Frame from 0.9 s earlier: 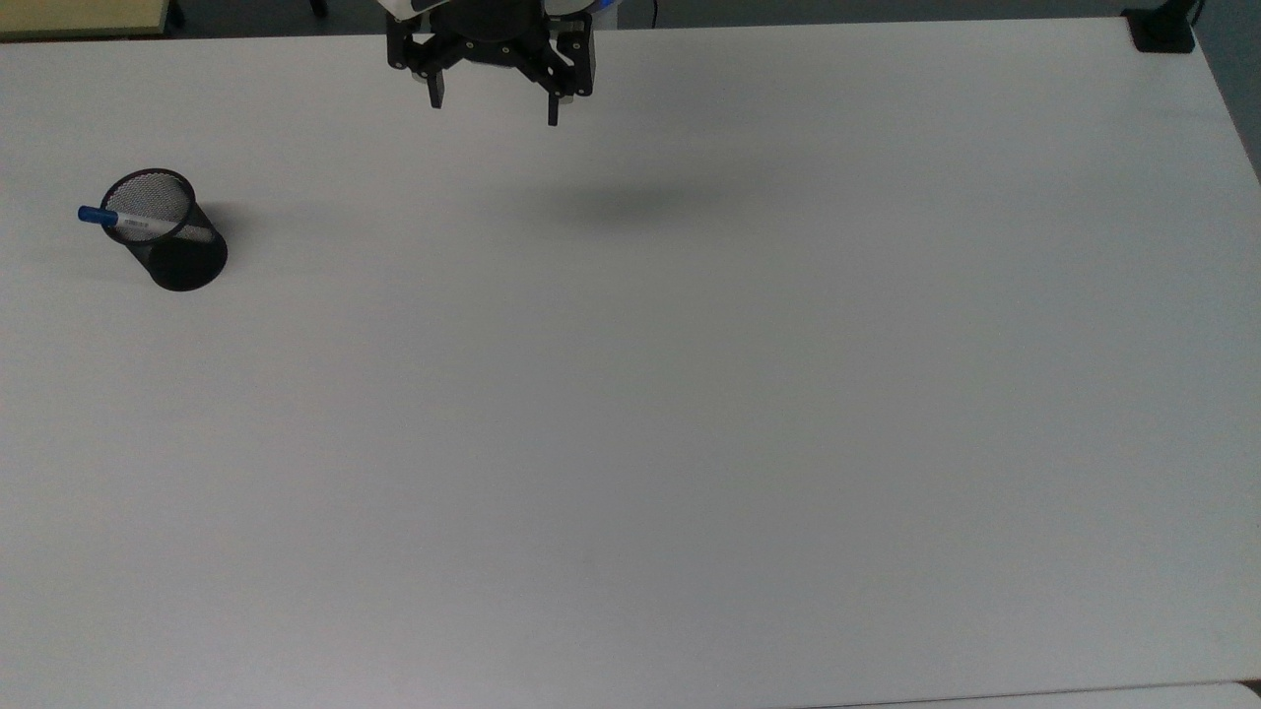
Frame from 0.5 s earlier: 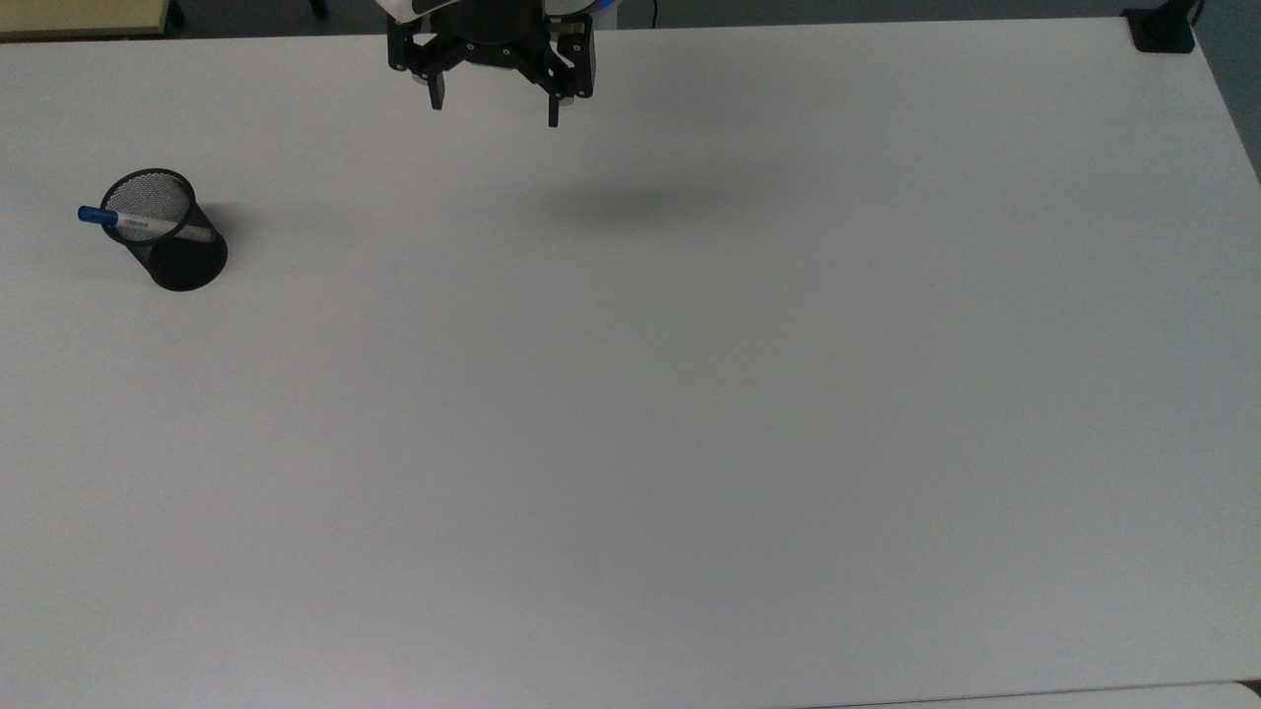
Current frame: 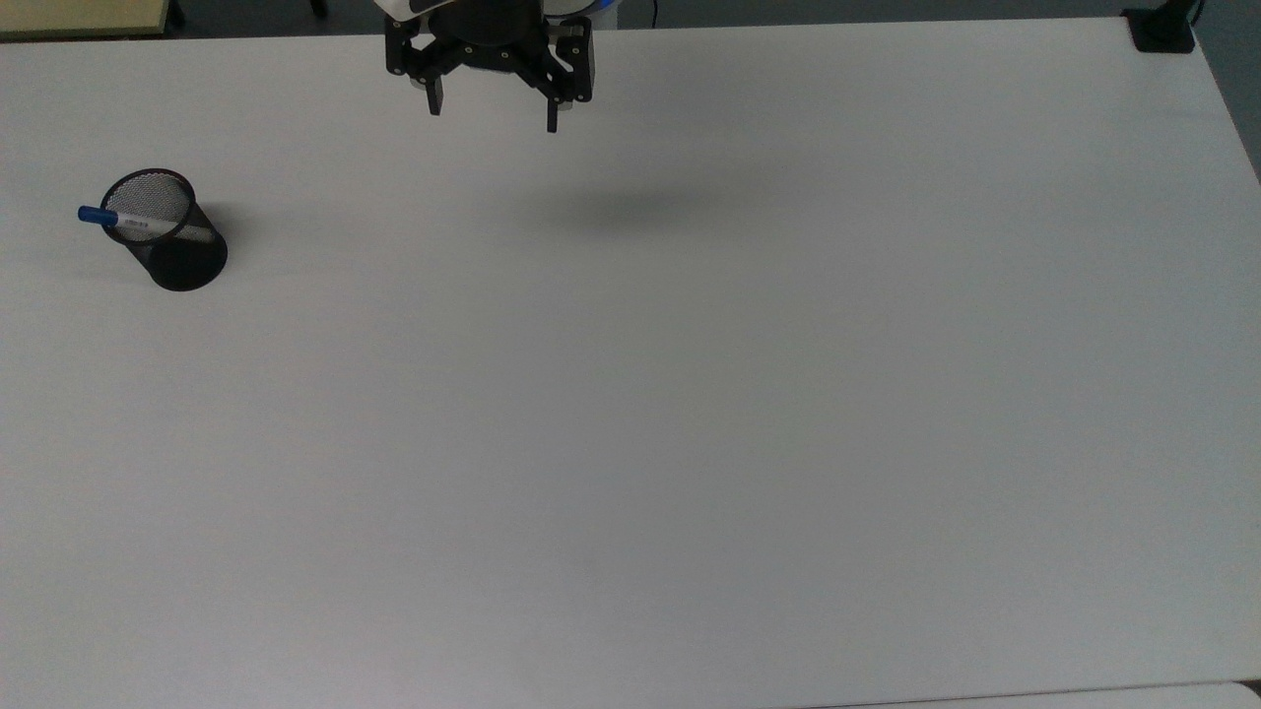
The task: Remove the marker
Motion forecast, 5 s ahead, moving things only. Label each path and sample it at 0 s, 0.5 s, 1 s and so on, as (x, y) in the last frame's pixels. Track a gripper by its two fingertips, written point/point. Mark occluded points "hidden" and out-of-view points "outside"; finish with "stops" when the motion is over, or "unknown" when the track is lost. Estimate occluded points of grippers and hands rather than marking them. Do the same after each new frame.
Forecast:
blue-capped marker: (146, 225) (146, 225) (146, 225) (146, 225) (146, 225) (145, 225) (138, 222) (116, 209) (123, 175) (195, 144) hidden
gripper: (442, 106)/(548, 122) (372, 111)/(479, 129) (188, 137)/(288, 166) (74, 144)/(161, 178) (74, 193)/(144, 221) (79, 211)/(123, 228) (86, 218)/(109, 227) (64, 206)/(83, 213) (55, 174)/(75, 181) (171, 151)/(192, 155) (282, 206)/(301, 208)

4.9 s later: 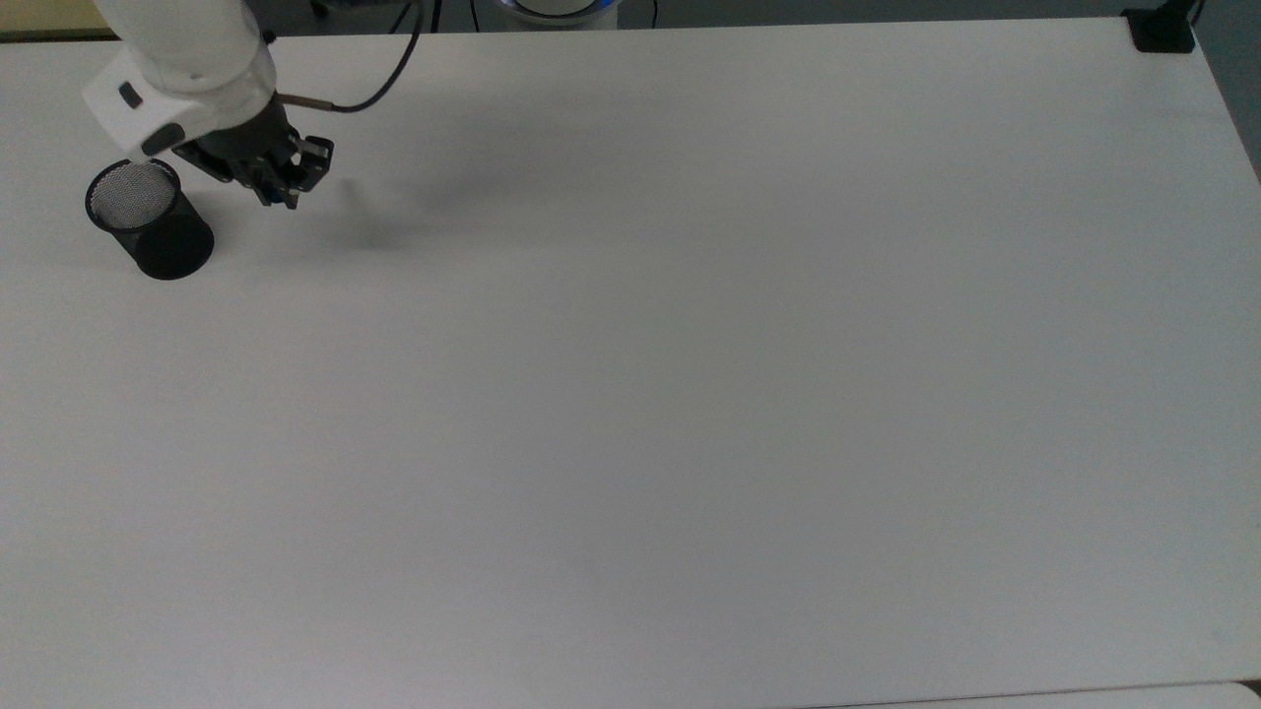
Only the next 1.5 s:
blue-capped marker: hidden (329, 219) (278, 219) (233, 219)
gripper: (271, 196)/(290, 198) (312, 234)/(341, 236) (374, 259)/(467, 267) (473, 125)/(576, 140)

